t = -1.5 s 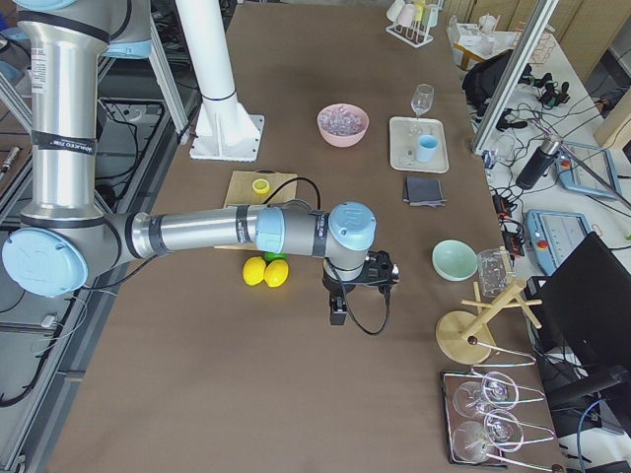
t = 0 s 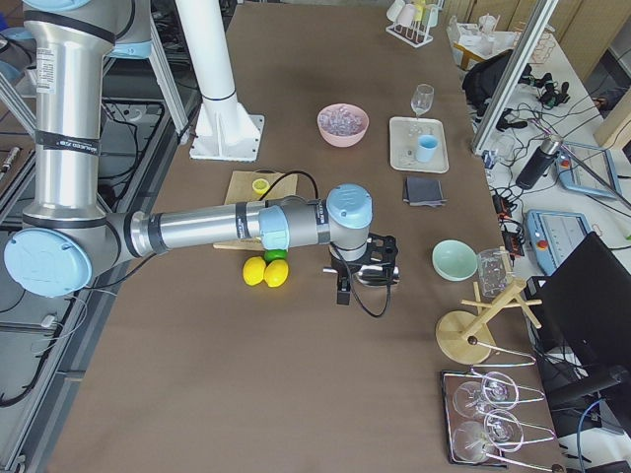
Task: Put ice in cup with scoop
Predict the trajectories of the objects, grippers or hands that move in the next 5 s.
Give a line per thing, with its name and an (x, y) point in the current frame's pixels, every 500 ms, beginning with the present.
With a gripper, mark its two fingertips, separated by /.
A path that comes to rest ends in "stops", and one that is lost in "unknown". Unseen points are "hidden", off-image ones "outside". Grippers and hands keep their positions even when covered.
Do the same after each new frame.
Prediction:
metal scoop: (368, 272) (368, 272) (368, 272) (368, 272) (368, 272) (368, 272) (370, 250) (372, 218) (374, 194) (375, 176) (371, 160)
robot's left gripper: outside outside (369, 2)/(360, 9) (365, 29)/(352, 33) (361, 61)/(343, 62) (341, 95)/(321, 95) (344, 108)/(323, 108) (353, 111)/(333, 111) stops
robot's right gripper: (347, 268)/(344, 301) (349, 251)/(343, 280) (341, 247)/(335, 273) (335, 253)/(331, 278) (333, 257)/(330, 282) (331, 266)/(330, 279) (330, 250)/(329, 256) (330, 225)/(331, 231) (342, 197)/(345, 202) (346, 186)/(349, 190) (345, 175)/(350, 178)

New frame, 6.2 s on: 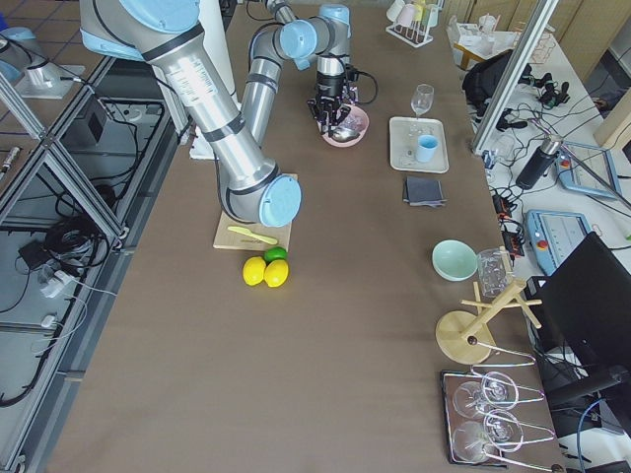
metal scoop: (343, 130) (340, 125) (338, 120) (337, 121) (336, 122) (339, 125) (342, 127) (346, 125) (350, 123) stops
robot's right gripper: (324, 135)/(329, 136) (323, 117)/(328, 118) (326, 114)/(332, 115) (326, 115)/(331, 116) (328, 119)/(334, 119) (330, 128)/(336, 129) (330, 140)/(336, 140) stops

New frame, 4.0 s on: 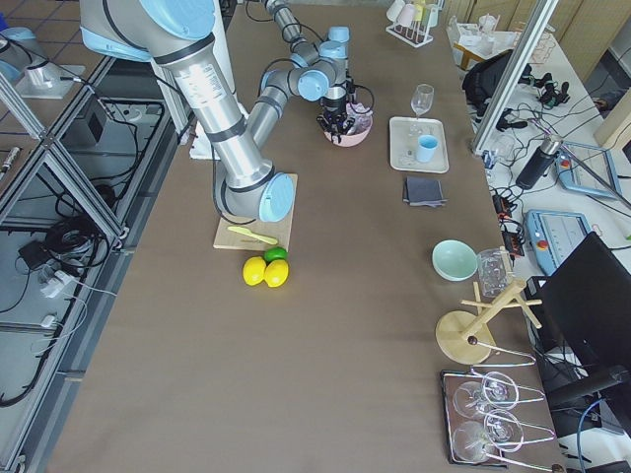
metal scoop: (350, 123) (351, 121) (351, 119) (352, 117) (355, 115) (357, 113) (360, 112) (370, 113) (395, 134) (410, 143) (414, 141)
robot's left gripper: (349, 116)/(329, 117) (349, 116)/(329, 117) (349, 116)/(329, 117) (349, 116)/(329, 117) (349, 116)/(329, 117) (349, 116)/(329, 117) (349, 116)/(329, 117) (349, 116)/(329, 117) (349, 115)/(329, 117) (350, 113)/(330, 114) (353, 104)/(334, 105)
robot's right gripper: (333, 141)/(339, 142) (335, 142)/(340, 143) (332, 140)/(337, 141) (329, 137)/(334, 139) (333, 130)/(338, 132) (334, 129)/(339, 131) (336, 125)/(340, 128) (347, 124)/(351, 127) (371, 143)/(374, 148) (386, 150)/(389, 155) (390, 148)/(393, 152)

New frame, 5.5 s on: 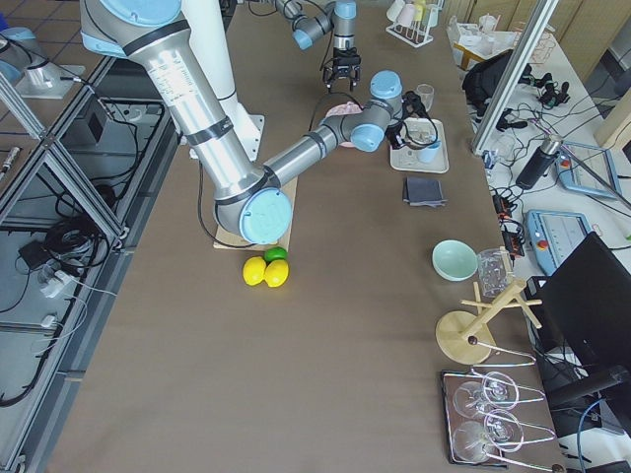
metal scoop: (416, 139) (412, 139) (408, 141) (403, 159) (393, 186) (367, 232) (350, 259) (339, 276) stops
robot's left gripper: (351, 93)/(332, 95) (360, 72)/(342, 76) (374, 40)/(361, 47) (378, 5)/(371, 14) outside/(366, 6) outside/(366, 5) outside/(361, 2) outside outside stops
robot's right gripper: (391, 144)/(394, 148) (385, 140)/(388, 145) (390, 135)/(393, 139) (393, 140)/(396, 144) (368, 179)/(371, 184) (338, 221)/(339, 228) (339, 230)/(340, 249) (337, 231)/(341, 262) (328, 254)/(328, 288) (323, 281)/(321, 316) (322, 289)/(319, 325)

